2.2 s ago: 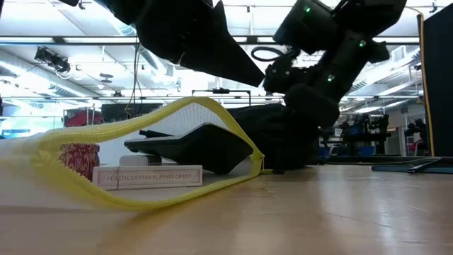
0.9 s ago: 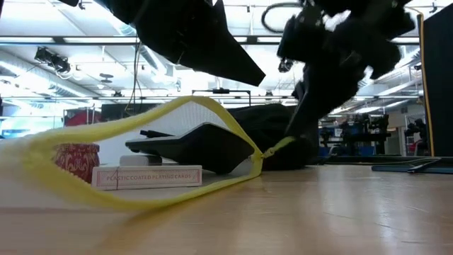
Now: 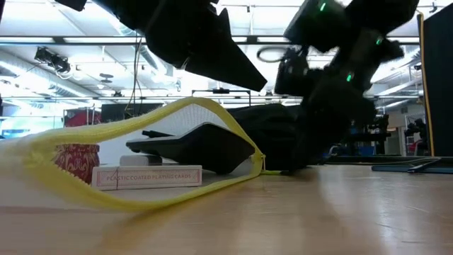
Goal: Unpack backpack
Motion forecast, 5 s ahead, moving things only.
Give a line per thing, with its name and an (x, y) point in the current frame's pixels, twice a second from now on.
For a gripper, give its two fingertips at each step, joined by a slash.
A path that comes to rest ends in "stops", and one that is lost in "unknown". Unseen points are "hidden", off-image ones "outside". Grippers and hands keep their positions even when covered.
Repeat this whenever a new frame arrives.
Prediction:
box of playing cards: (147, 177) (147, 177) (147, 177) (147, 177) (147, 177) (145, 177) (141, 177) (134, 178) (127, 178) (123, 179) (118, 179)
red patterned round tin: (61, 164) (61, 164) (61, 164) (61, 164) (60, 164) (56, 165) (53, 165) (44, 165) (40, 166) (36, 167) (34, 167)
robot's left gripper: (258, 86)/(265, 87) (255, 90)/(261, 92) (254, 91)/(261, 93) (255, 89)/(262, 91) (255, 89)/(262, 91) (255, 90)/(262, 92) (253, 93)/(259, 95) (252, 103)/(256, 110) (254, 112)/(259, 120) (269, 115)/(276, 124) (265, 125)/(268, 138)
robot's right gripper: (291, 168)/(289, 167) (288, 193)/(288, 192) (287, 161)/(287, 161) (278, 149)/(278, 149) (265, 172)/(264, 171) (257, 183)/(257, 182) (266, 151)/(266, 151) (263, 133)/(263, 133) (261, 127)/(261, 127) (258, 117)/(258, 117) (257, 98)/(257, 98)

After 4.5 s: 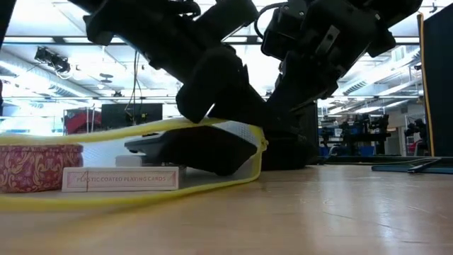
box of playing cards: (123, 179) (118, 179) (114, 179) stops
robot's left gripper: (269, 115)/(276, 124) (265, 125)/(268, 138) (274, 125)/(275, 130) (279, 126)/(279, 127) (280, 126)/(280, 126) (280, 126)/(280, 126) (280, 126)/(280, 126) (279, 128)/(279, 128) stops
robot's right gripper: (258, 117)/(258, 117) (257, 98)/(257, 98) (254, 102)/(254, 102) (255, 103)/(255, 103) (266, 92)/(262, 98) (302, 83)/(291, 94) (271, 166)/(257, 151) (268, 153)/(254, 133) (266, 147)/(254, 132) (257, 140)/(248, 129) (261, 146)/(260, 144)

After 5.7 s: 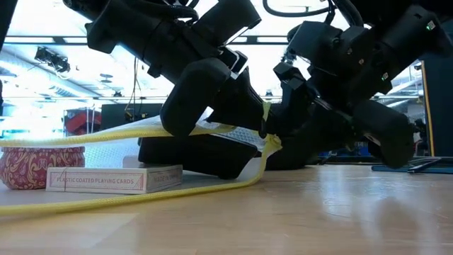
white mesh pouch with yellow zipper: (127, 160) (126, 159) (127, 158) (132, 159) (129, 155) (125, 152) (122, 152) (119, 147) (119, 145) (117, 138) (115, 136)
box of playing cards: (115, 179) (115, 179) (119, 179) (128, 179) (120, 180) (113, 180) (108, 180) (105, 180) (101, 179) (96, 179) (96, 178)
red patterned round tin: (42, 166) (44, 166) (48, 166) (57, 166) (51, 166) (46, 166) (42, 166) (40, 165) (36, 164) (33, 164) (32, 164)
black calculator: (196, 154) (197, 152) (200, 150) (208, 148) (195, 149) (181, 149) (173, 150) (172, 151) (165, 151) (162, 151) (160, 151)
robot's left gripper: (278, 128)/(278, 128) (281, 123)/(281, 123) (278, 117)/(278, 117) (261, 96)/(261, 96) (268, 90)/(268, 90) (269, 73)/(272, 68) (256, 113)/(266, 107) (264, 82)/(260, 102) (290, 124)/(276, 161) (269, 121)/(251, 153) (261, 120)/(243, 151)
robot's right gripper: (272, 157)/(261, 143) (266, 148)/(264, 145) (270, 147)/(270, 146) (282, 158)/(282, 158) (278, 152)/(278, 152) (259, 131)/(259, 131) (257, 130)/(257, 130) (252, 128)/(252, 128) (249, 129)/(249, 129) (246, 125)/(246, 125) (243, 121)/(243, 121)

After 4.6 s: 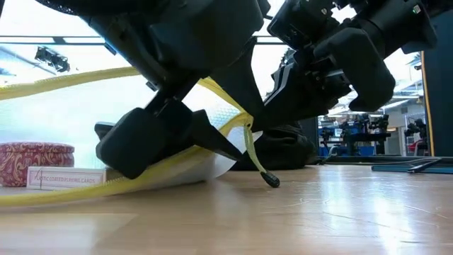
white mesh pouch with yellow zipper: (117, 136) (114, 136) (112, 134) (111, 133) (110, 130) (108, 126) (108, 122) (107, 120) stops
box of playing cards: (96, 178) (96, 178) (94, 178) (93, 178) (94, 178) (95, 178) (85, 180) (78, 181) stops
red patterned round tin: (33, 164) (32, 164) (31, 164) (30, 164) (30, 164) (30, 164) (30, 164) (30, 164) (33, 164) (45, 164) (57, 164)
black calculator: (161, 151) (160, 151) (155, 151) (150, 151) (145, 151) (139, 150) (132, 151) (128, 152) (128, 152) (136, 156) (144, 160)
robot's left gripper: (263, 122)/(245, 155) (261, 120)/(244, 150) (262, 114)/(257, 129) (244, 101)/(249, 102) (160, 67)/(164, 62) (246, 83)/(257, 77) (273, 111)/(297, 103) (222, 137)/(275, 113) (211, 145)/(251, 139) (217, 157)/(255, 157) (223, 147)/(253, 146)
robot's right gripper: (246, 125)/(246, 125) (243, 120)/(243, 120) (239, 120)/(239, 120) (236, 117)/(236, 117) (236, 117)/(236, 117) (230, 107)/(230, 107) (233, 104)/(233, 104) (237, 102)/(237, 102) (232, 93)/(232, 93) (231, 88)/(231, 88) (229, 79)/(229, 79)

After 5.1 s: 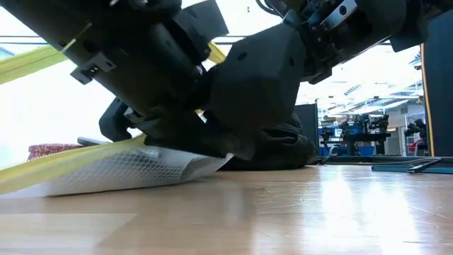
white mesh pouch with yellow zipper: (110, 118) (110, 119) (124, 136) (128, 137) (128, 134) (127, 124) (127, 119) (126, 120) (127, 123) (127, 133) (122, 137)
box of playing cards: (79, 181) (79, 181) (82, 181) (80, 181) (77, 182) (74, 183) (72, 183) (70, 183) stops
black calculator: (145, 161) (145, 161) (152, 159) (166, 162) (166, 163) (160, 164) (157, 164) (157, 164) (157, 164) (154, 163) (156, 154)
robot's left gripper: (226, 154)/(248, 153) (235, 170)/(235, 170) (257, 164)/(257, 164) (305, 146)/(305, 146) (323, 142)/(323, 142) (316, 75)/(316, 75) (315, 76)/(315, 76) (319, 74)/(319, 74) (311, 83)/(311, 83) (159, 111)/(159, 111) (38, 123)/(38, 123)
robot's right gripper: (229, 78)/(229, 79) (229, 79)/(229, 79) (288, 154)/(282, 152) (300, 153)/(290, 145) (352, 164)/(335, 152) (333, 135)/(307, 114) (296, 104)/(271, 79) (263, 144)/(246, 115) (264, 128)/(263, 126) (274, 131)/(274, 131) (294, 132)/(294, 132)

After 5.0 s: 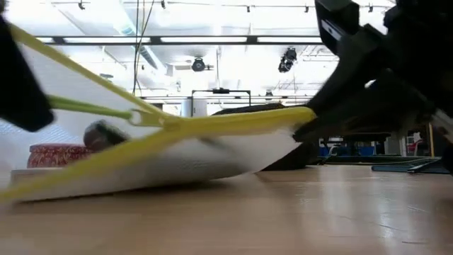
white mesh pouch with yellow zipper: (122, 137) (126, 127) (131, 118) (136, 129) (151, 145) (166, 161) stops
box of playing cards: (67, 184) (110, 166) (152, 147) (152, 153) hidden hidden hidden hidden hidden hidden hidden
black calculator: (156, 154) (191, 147) (226, 140) (225, 143) hidden hidden hidden hidden hidden hidden hidden
robot's left gripper: (38, 123)/(38, 123) outside outside outside outside outside (153, 104)/(169, 105) (227, 92)/(231, 93) (243, 77)/(244, 77) (238, 92)/(243, 91) (240, 99)/(245, 99)
robot's right gripper: (294, 132)/(294, 132) (316, 133)/(316, 133) (334, 121)/(334, 121) (338, 126)/(338, 126) (374, 151)/(366, 147) (419, 161)/(383, 151) (393, 139)/(367, 135) (386, 125)/(364, 123) (298, 104)/(289, 101) (265, 123)/(261, 120) (254, 131)/(251, 127)

